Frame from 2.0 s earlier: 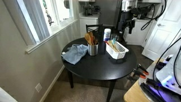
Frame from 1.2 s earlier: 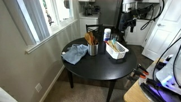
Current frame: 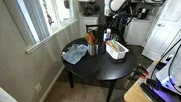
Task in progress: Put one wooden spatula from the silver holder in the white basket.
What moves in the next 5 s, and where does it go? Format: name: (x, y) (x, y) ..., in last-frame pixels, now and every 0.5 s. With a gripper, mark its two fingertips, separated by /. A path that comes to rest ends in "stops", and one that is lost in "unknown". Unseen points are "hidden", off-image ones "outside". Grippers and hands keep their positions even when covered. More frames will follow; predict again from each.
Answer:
gripper: (111, 29)/(106, 33) (110, 30)/(106, 33) (109, 29)/(105, 33) (106, 28)/(103, 32) (98, 26)/(97, 30) (95, 25)/(95, 28) (95, 25)/(95, 29) (94, 26)/(94, 30) (92, 30)/(93, 33) (93, 31)/(94, 33) (91, 31)/(93, 34)

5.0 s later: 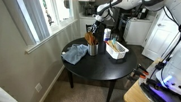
gripper: (91, 31)/(93, 34) (89, 32)/(91, 35) (88, 33)/(89, 35) (88, 33)/(89, 34) (88, 33)/(88, 33) (86, 30)/(87, 30) (88, 28)/(88, 29) (90, 29)/(92, 30) (90, 31)/(93, 33) (89, 31)/(92, 33) (88, 31)/(92, 34)

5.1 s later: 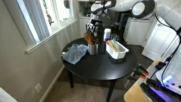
wooden spatula: (91, 41) (91, 41) (90, 41) (90, 41) (90, 41) (90, 41) (90, 41) (90, 40) (90, 38) (89, 35) (89, 32)
gripper: (88, 32)/(91, 34) (88, 31)/(90, 32) (89, 31)/(89, 32) (88, 31)/(89, 32) (87, 31)/(89, 33) (87, 32)/(90, 35) (88, 34)/(89, 35) (88, 33)/(88, 33) (88, 30)/(88, 30) (88, 27)/(88, 28) (88, 24)/(88, 24)

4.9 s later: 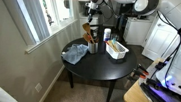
wooden spatula: (89, 33) (89, 31) (92, 30) (96, 29) (100, 28) (100, 28) (100, 28) (101, 30) (103, 31) (106, 32) (111, 36)
gripper: (88, 25)/(88, 25) (87, 23)/(88, 23) (91, 19)/(91, 19) (95, 17)/(95, 17) (97, 19)/(98, 19) (97, 19)/(97, 19) (97, 18)/(98, 19) (98, 21)/(98, 21) (100, 21)/(101, 21) (104, 22)/(104, 22) (111, 28)/(111, 28)

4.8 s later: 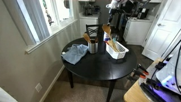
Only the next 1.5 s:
wooden spatula: (109, 35) (114, 37) (114, 41) (114, 44)
gripper: (108, 26)/(108, 26) (114, 30)/(114, 30) stops

